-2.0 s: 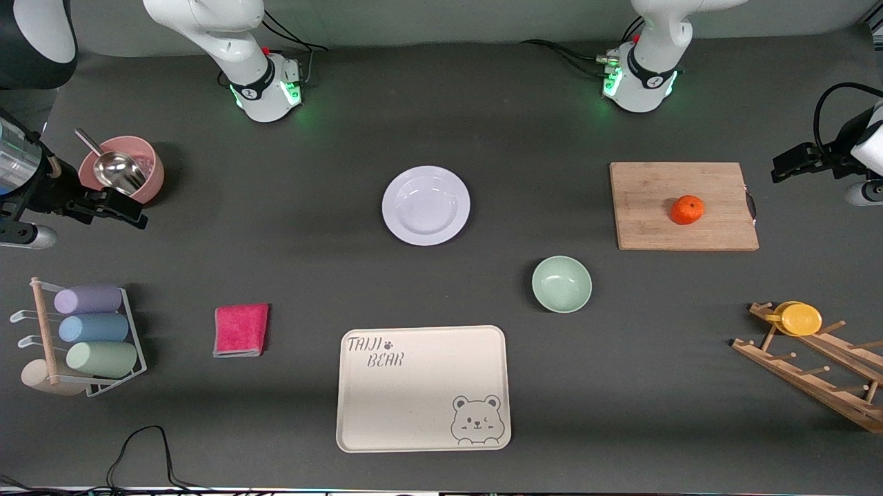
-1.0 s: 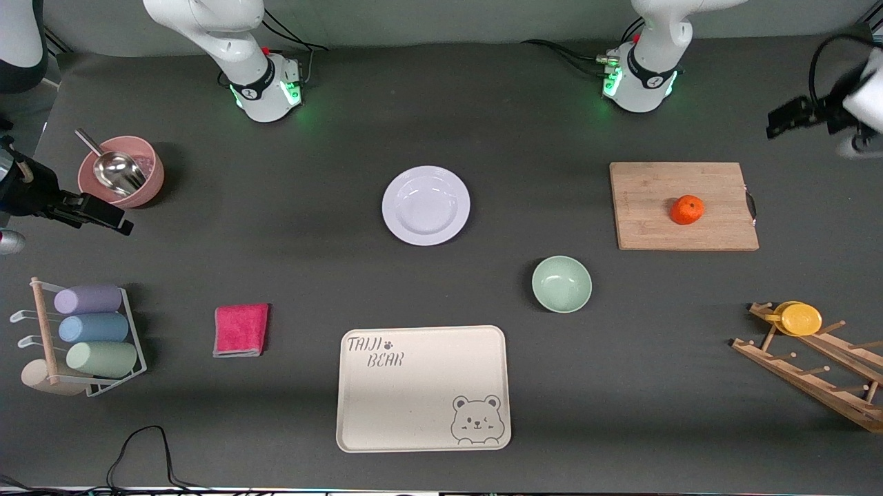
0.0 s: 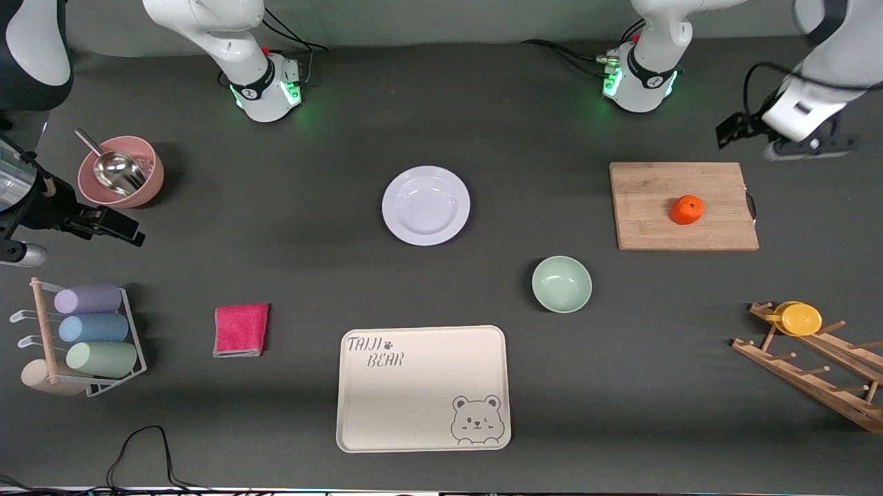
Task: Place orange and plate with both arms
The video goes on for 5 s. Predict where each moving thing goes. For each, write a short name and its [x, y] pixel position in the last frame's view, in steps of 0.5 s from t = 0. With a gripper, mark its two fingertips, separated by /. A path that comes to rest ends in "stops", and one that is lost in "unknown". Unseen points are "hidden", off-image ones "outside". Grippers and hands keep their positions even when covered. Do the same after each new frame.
orange: [687, 209] [687, 209] [687, 209] [687, 209] [687, 209] [700, 201] [734, 174] [774, 138] [630, 139] [494, 149] [430, 165]
robot's left gripper: [722, 144]/[769, 140] [687, 186]/[725, 183] [675, 205]/[711, 203] [669, 208]/[705, 206] [673, 209]/[698, 208] [677, 206]/[702, 205] [733, 164]/[765, 161] [767, 126]/[806, 123] [611, 137]/[647, 134] [466, 146]/[497, 141] [415, 164]/[442, 160]
robot's right gripper: [94, 235]/[140, 241] [88, 232]/[135, 239] [94, 233]/[143, 238] [102, 239]/[152, 243] [107, 243]/[157, 246] stops

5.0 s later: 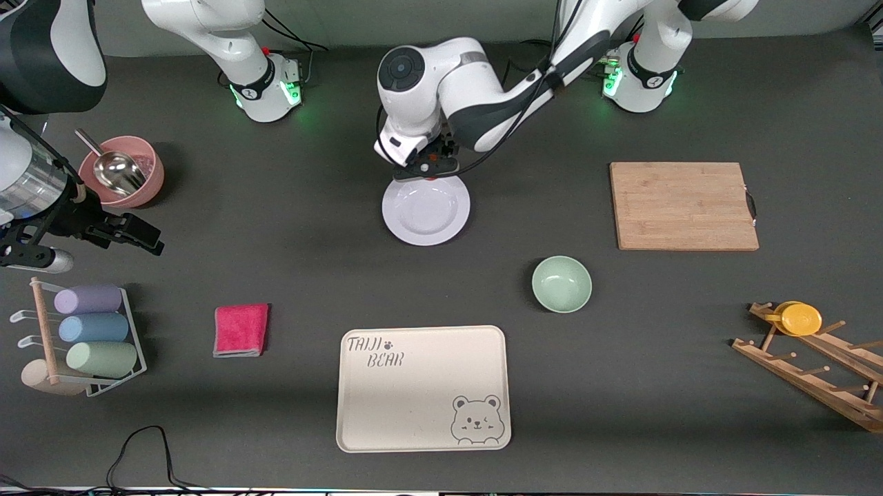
orange: [430, 164] [426, 185] [426, 196] stops
robot's left gripper: [416, 164]/[442, 159] [414, 188]/[439, 185] [413, 194]/[436, 191] [413, 196]/[439, 193] [409, 201]/[443, 196] [452, 224]/[492, 217] [627, 251]/[679, 243] [750, 226]/[804, 217] [771, 180]/[831, 173] [750, 180]/[808, 174] [744, 183]/[800, 178]
robot's right gripper: [111, 244]/[159, 250] [113, 244]/[161, 251] [113, 244]/[161, 251] [112, 244]/[160, 251] [107, 247]/[156, 253] [96, 239]/[147, 236] [128, 226]/[170, 220] [214, 239]/[238, 234] [299, 233]/[317, 226] [340, 236]/[355, 228] [363, 229]/[375, 217]

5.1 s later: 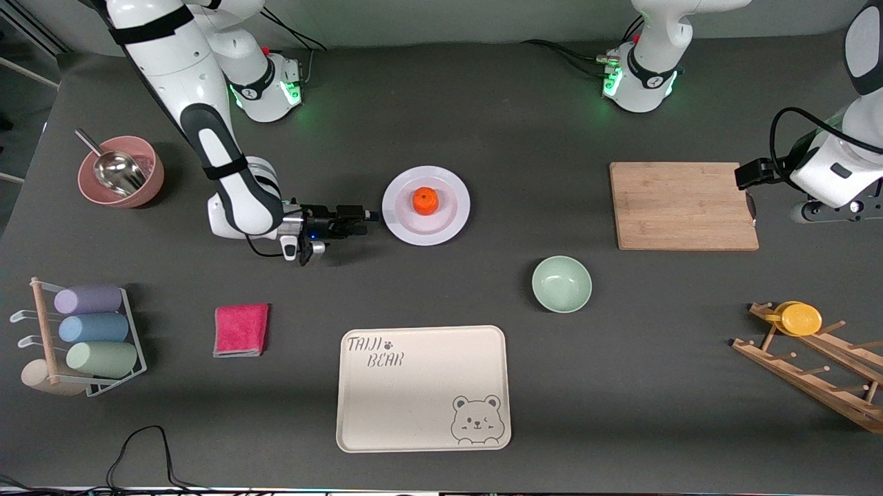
orange: [426, 201] [426, 201] [426, 201] [426, 201] [426, 201] [428, 201] [434, 210] [453, 233] [466, 289] [453, 366] [446, 406]
white plate: [426, 205] [426, 205] [426, 205] [426, 205] [426, 205] [428, 204] [432, 212] [444, 233] [449, 284] [436, 359] [431, 399]
robot's right gripper: [367, 229]/[378, 217] [373, 226]/[384, 213] [374, 222]/[386, 209] [378, 221]/[389, 209] [390, 218]/[401, 205] [395, 216]/[399, 211] [399, 218]/[400, 217] [408, 236]/[409, 235] [413, 278]/[414, 278] [392, 375]/[392, 375] [392, 400]/[392, 400]

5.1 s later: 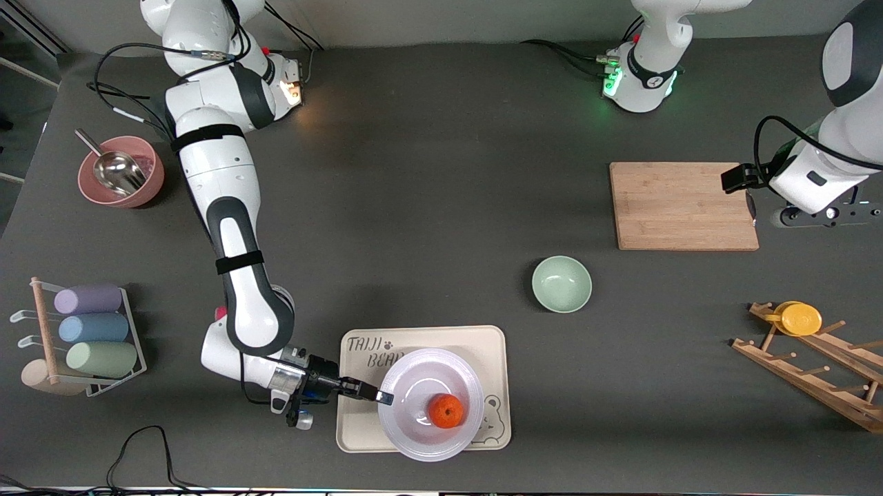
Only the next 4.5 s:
robot's left gripper: [729, 188]/[784, 185] [729, 188]/[784, 185] [723, 188]/[777, 185] [731, 186]/[786, 183] [748, 166]/[808, 161] [776, 116]/[841, 109] [774, 131]/[838, 124] [755, 162]/[815, 157] [759, 156]/[816, 150] [755, 156]/[812, 149]
robot's right gripper: [392, 400]/[392, 400] [389, 398]/[390, 398] [381, 395]/[393, 393] [355, 402]/[381, 391] [294, 394]/[326, 381] [198, 332]/[238, 325] [125, 253]/[173, 248] [97, 224]/[143, 220] [113, 211]/[159, 206] [109, 206]/[157, 203]

